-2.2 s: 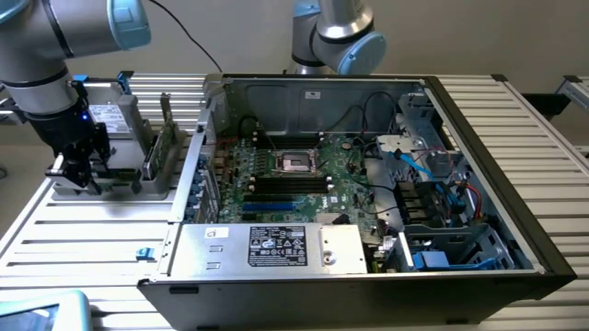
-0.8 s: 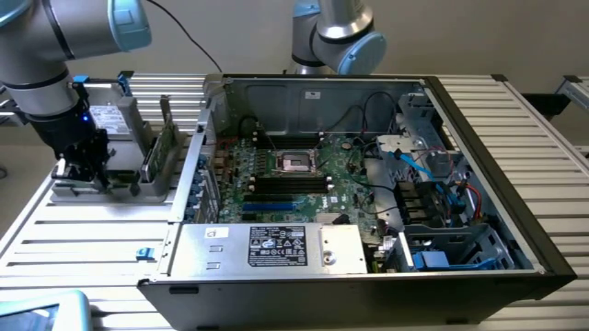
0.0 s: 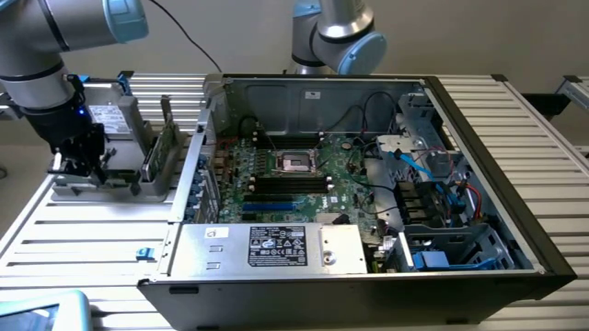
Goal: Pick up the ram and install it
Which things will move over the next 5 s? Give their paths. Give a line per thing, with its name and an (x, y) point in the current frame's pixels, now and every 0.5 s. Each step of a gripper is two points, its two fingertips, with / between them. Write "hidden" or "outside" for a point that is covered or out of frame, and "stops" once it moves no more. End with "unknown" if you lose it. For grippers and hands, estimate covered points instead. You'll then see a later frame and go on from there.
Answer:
green RAM stick: (89, 182) (85, 175) (81, 168) (75, 160) (69, 151) (65, 141) (64, 131) (67, 120) (72, 108) (78, 97) (89, 92)
gripper: (99, 181)/(98, 182) (94, 174)/(93, 175) (89, 166)/(88, 167) (83, 157)/(82, 158) (77, 147)/(76, 148) (74, 137)/(73, 139) (74, 127)/(73, 128) (78, 115)/(77, 117) (84, 103)/(83, 104) (92, 94)/(91, 95) (102, 87)/(101, 88)

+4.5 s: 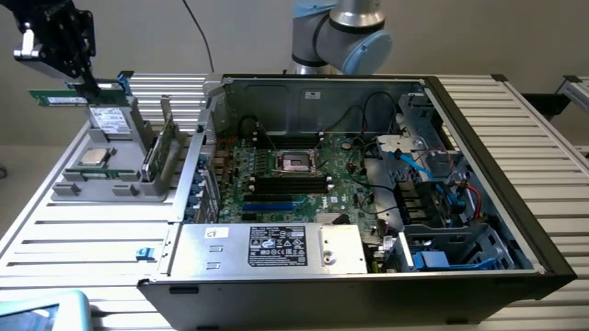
green RAM stick: (78, 97) (89, 92) (102, 88) (116, 87) (132, 87) (148, 86) (164, 86) (180, 85) (196, 85) (212, 86) (228, 86)
gripper: (92, 94)/(91, 95) (102, 87)/(101, 88) (116, 83)/(115, 84) (132, 82)/(131, 84) (147, 82)/(146, 83) (162, 82)/(162, 83) (178, 81)/(178, 83) (194, 81)/(194, 82) (210, 81)/(210, 82) (226, 81)/(226, 82) (242, 81)/(242, 82)

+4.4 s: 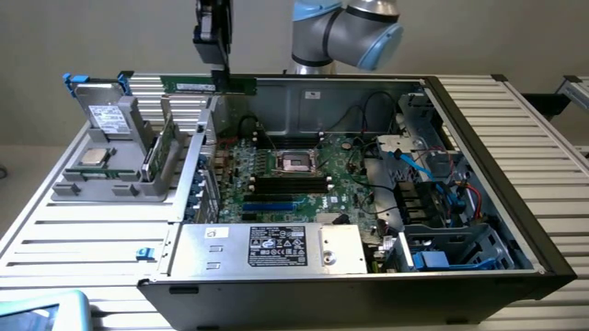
green RAM stick: (209, 85) (225, 86) (240, 86) (256, 87) (272, 87) (281, 86) (287, 85) (289, 85) (289, 85) stops
gripper: (223, 81)/(223, 82) (239, 81)/(239, 82) (255, 81)/(255, 82) (272, 82)/(272, 83) (286, 82)/(286, 83) (295, 81)/(295, 82) (299, 80)/(299, 81) (301, 80)/(301, 81) stops

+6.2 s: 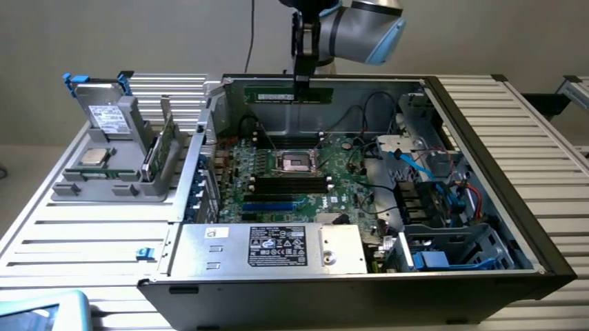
green RAM stick: (289, 96) (289, 100) (289, 104) (290, 109) (291, 114) (291, 119) (291, 124) (291, 130) (291, 134) (291, 137) (291, 141)
gripper: (300, 91)/(300, 92) (300, 94)/(300, 96) (300, 100)/(300, 101) (301, 104)/(301, 106) (301, 109)/(301, 110) (302, 114)/(302, 115) (302, 122)/(302, 123) (302, 126)/(302, 127) (302, 129)/(302, 131) (302, 133)/(302, 134) (302, 137)/(302, 138)

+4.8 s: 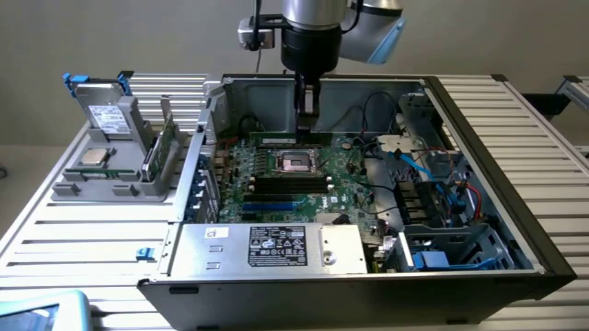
green RAM stick: (291, 140) (291, 144) (292, 147) (292, 149) (292, 151) (292, 153) (292, 154) (292, 157) (292, 160) stops
gripper: (302, 135)/(302, 137) (302, 140)/(302, 141) (302, 145)/(302, 146) (302, 149)/(302, 150) (302, 150)/(302, 151) (302, 150)/(302, 151) (302, 151)/(302, 152) (302, 153)/(302, 154) (303, 157)/(303, 158) stops

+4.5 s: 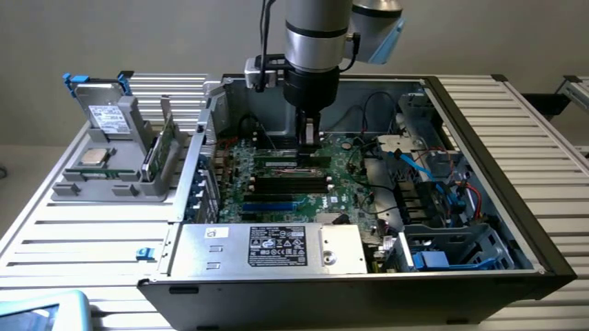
green RAM stick: (292, 163) (292, 164) (292, 165) (292, 168) (292, 172) (292, 175) stops
gripper: (302, 159)/(302, 160) (302, 159)/(302, 160) (302, 160)/(302, 162) (302, 164)/(302, 165) (301, 168)/(302, 169) (301, 171)/(301, 172) stops

